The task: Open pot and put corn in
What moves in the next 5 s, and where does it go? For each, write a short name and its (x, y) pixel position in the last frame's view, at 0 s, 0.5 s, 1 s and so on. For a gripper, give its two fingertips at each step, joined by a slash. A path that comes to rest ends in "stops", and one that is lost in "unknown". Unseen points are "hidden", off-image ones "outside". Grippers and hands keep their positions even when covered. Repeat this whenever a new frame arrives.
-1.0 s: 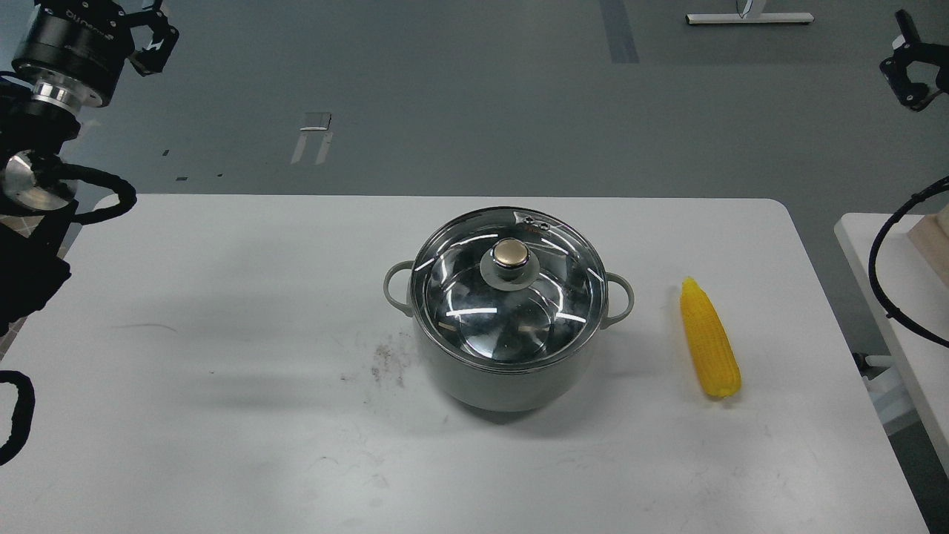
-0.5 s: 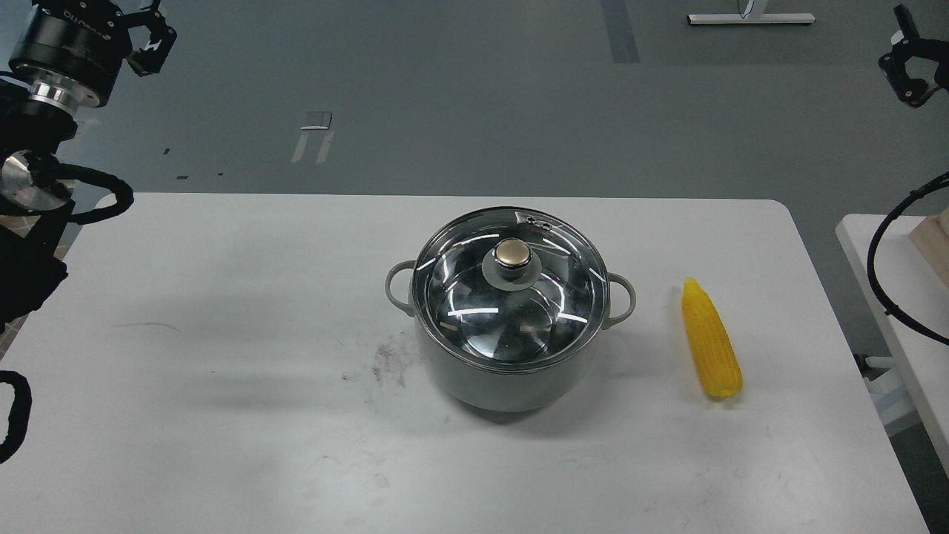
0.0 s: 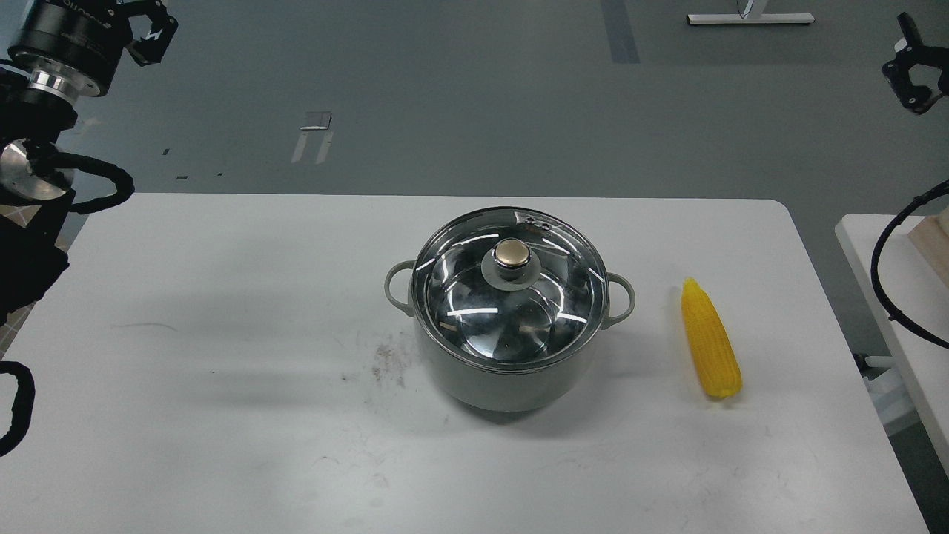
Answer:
glass pot lid with gold knob: (509, 288) (509, 288) (509, 288) (509, 288) (509, 288) (510, 285) (505, 240) (268, 216) (209, 320) (211, 333) (213, 337)
robot's left gripper: outside outside (484, 85)/(448, 77) (531, 255)/(501, 203) (533, 267)/(512, 233) (531, 261)/(521, 244) (522, 210)/(511, 192) (258, 186)/(242, 176) (223, 291)/(208, 282) (227, 310)/(182, 288) (214, 89)/(178, 105)
robot's right gripper: outside/(911, 14) outside/(917, 17) outside/(922, 17) outside/(923, 16) outside/(929, 14) outside/(927, 13) outside/(929, 12) outside/(928, 18) outside/(921, 1) outside/(917, 5) outside/(931, 29)

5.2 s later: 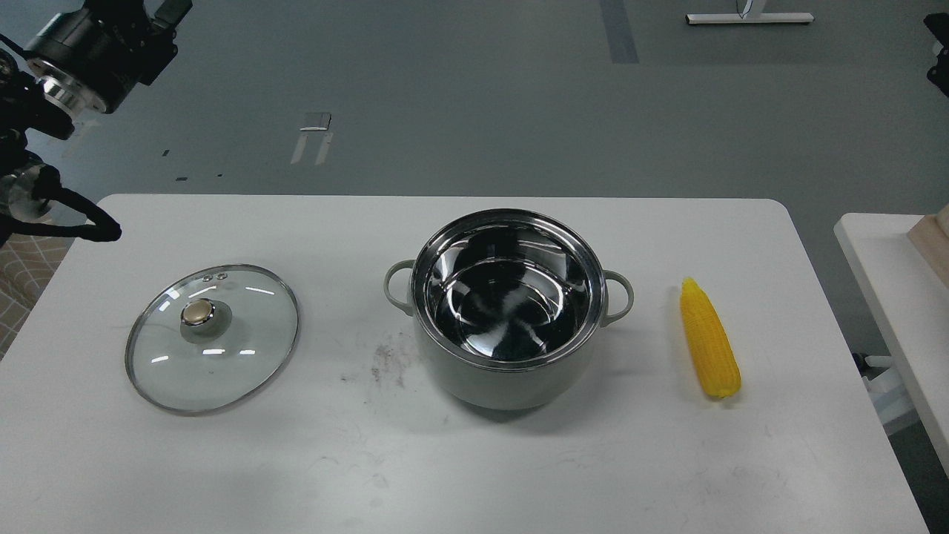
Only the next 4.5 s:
yellow corn cob: (710, 340) (710, 340) (710, 340) (713, 334) (648, 244) (548, 218) (513, 280) (510, 309) stops
robot's right gripper: outside/(935, 17) (776, 92)/(811, 128) (681, 291)/(730, 291) (701, 329)/(708, 329) (698, 198)/(698, 198) (496, 214)/(498, 214) (487, 271)/(519, 259) (481, 274)/(533, 255) outside/(607, 19) outside

